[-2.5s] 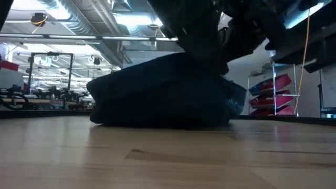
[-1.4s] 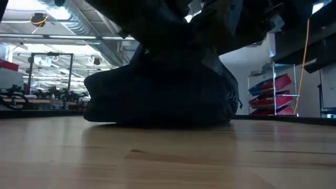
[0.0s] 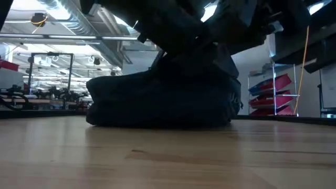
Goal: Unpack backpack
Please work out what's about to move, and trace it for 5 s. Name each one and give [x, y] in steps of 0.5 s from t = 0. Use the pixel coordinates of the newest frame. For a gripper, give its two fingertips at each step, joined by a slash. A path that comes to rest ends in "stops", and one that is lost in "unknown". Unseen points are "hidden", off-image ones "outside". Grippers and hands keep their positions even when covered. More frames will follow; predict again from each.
dark blue backpack: [165, 97] [167, 97] [171, 95] [180, 94] [206, 94] [232, 94] [257, 94] [260, 97] [261, 100] [264, 101] [265, 99]
left gripper: [207, 75]/[212, 71] [201, 74]/[205, 71] [197, 66]/[201, 63] [193, 61]/[197, 58] [192, 64]/[196, 60] [191, 66]/[195, 63] [182, 76]/[186, 73] [189, 82]/[193, 78] [203, 82]/[206, 79] [208, 80]/[212, 75] [213, 62]/[218, 58]
right gripper: [194, 66]/[200, 69] [206, 69]/[211, 72] [222, 68]/[226, 71] [240, 68]/[244, 71] [266, 68]/[270, 71] [292, 67]/[296, 71] [313, 67]/[319, 71] [311, 68]/[317, 72] [307, 70]/[315, 72] [261, 36]/[277, 40] [224, 47]/[231, 49]

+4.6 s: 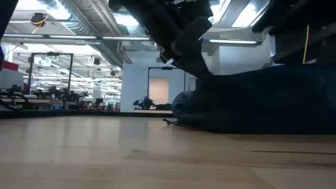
dark blue backpack: [265, 101] [266, 98] [266, 97] [266, 97] [267, 96] [268, 92] [268, 88] [269, 87] [268, 87] [268, 88] [270, 90]
left gripper: [208, 80]/[212, 76] [215, 58]/[219, 54] [213, 47]/[217, 43] [209, 49]/[212, 45] [200, 56]/[204, 52] [186, 69]/[189, 66] [171, 82]/[174, 80] [164, 91]/[167, 89] [162, 97]/[165, 95] [161, 101]/[165, 100] [165, 102]/[168, 101]
right gripper: [253, 30]/[269, 33] [217, 51]/[222, 53] [224, 63]/[234, 67] [231, 63]/[244, 69] [241, 60]/[254, 66] [255, 54]/[266, 59] [270, 47]/[278, 52] [275, 45]/[282, 50] [274, 46]/[281, 50] [275, 48]/[282, 52] [283, 53]/[290, 57]

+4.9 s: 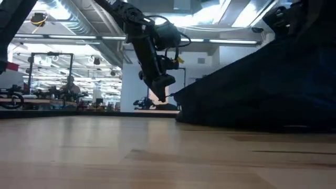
dark blue backpack: [270, 90] [273, 89] [271, 86] [264, 82] [262, 86] [265, 94] [265, 97] [265, 100] stops
left gripper: [162, 102]/[165, 101] [174, 102]/[177, 100] [183, 94]/[185, 92] [192, 69]/[195, 65] [212, 54]/[211, 37] [207, 79]/[223, 70] [204, 89]/[222, 80] [202, 94]/[220, 87] [201, 94]/[217, 87] stops
right gripper: [281, 53]/[287, 57] [294, 54]/[300, 58] [278, 46]/[285, 50] [243, 40]/[249, 45] [243, 48]/[251, 53] [229, 54]/[255, 49] [238, 61]/[261, 59] [245, 68]/[267, 67] [246, 73]/[270, 73] [245, 74]/[266, 75] [245, 77]/[260, 78]

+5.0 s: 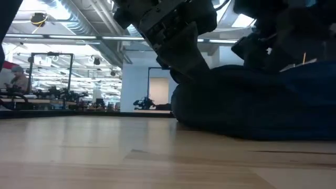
dark blue backpack: [265, 101] [265, 101] [265, 100] [265, 100] [265, 99] [265, 100] [265, 99] [265, 96] [264, 93] stops
left gripper: [203, 92]/[216, 85] [204, 92]/[215, 85] [205, 91]/[215, 84] [206, 90]/[215, 84] [206, 90]/[215, 83] [207, 90]/[215, 83] [210, 87]/[216, 81] [217, 69]/[222, 64] [217, 36]/[223, 31] [216, 29]/[223, 23] [213, 43]/[219, 37]
right gripper: [245, 77]/[260, 78] [243, 75]/[258, 76] [240, 73]/[256, 75] [245, 74]/[260, 75] [249, 75]/[263, 76] [248, 80]/[261, 81] [246, 81]/[258, 82] [244, 66]/[253, 68] [234, 45]/[239, 47] [220, 37]/[224, 39] [215, 47]/[219, 49]

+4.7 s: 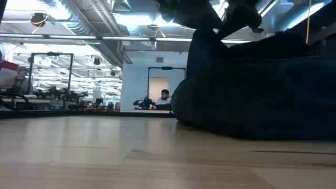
dark blue backpack: [264, 91] [264, 93] [265, 96] stops
left gripper: [217, 32]/[223, 26] [211, 50]/[216, 44] [204, 68]/[209, 63] [205, 73]/[209, 68] [205, 73]/[210, 68] [204, 73]/[208, 69] [202, 74]/[207, 69] [218, 63]/[223, 47] [211, 60]/[219, 47] stops
right gripper: [215, 38]/[218, 40] [215, 53]/[220, 55] [216, 69]/[221, 70] [211, 88]/[216, 89] [208, 95]/[213, 96] [209, 88]/[215, 89] [211, 81]/[217, 82] [223, 84]/[233, 85] [226, 85]/[236, 86] [223, 68]/[236, 73] [220, 48]/[235, 59]

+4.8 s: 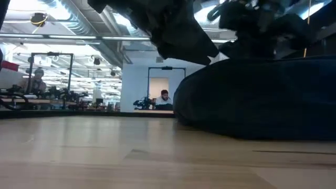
teal notebook: hidden hidden hidden hidden hidden hidden hidden hidden hidden [224, 91] [221, 76]
left gripper: [210, 64]/[219, 53] [212, 52]/[222, 41] [213, 40]/[224, 28] [205, 45]/[214, 32] [211, 68]/[214, 64] [201, 94]/[211, 87] [193, 109]/[204, 101] [195, 106]/[203, 99] [196, 104]/[203, 98] [197, 96]/[202, 91] [197, 67]/[201, 63]
right gripper: [219, 48]/[236, 61] [222, 47]/[234, 55] [226, 45]/[233, 49] [227, 46]/[232, 48] [228, 48]/[233, 50] [229, 50]/[234, 53] [229, 50]/[234, 53] [230, 53]/[235, 56] [231, 56]/[235, 58] [234, 55]/[238, 57] [244, 38]/[248, 40]

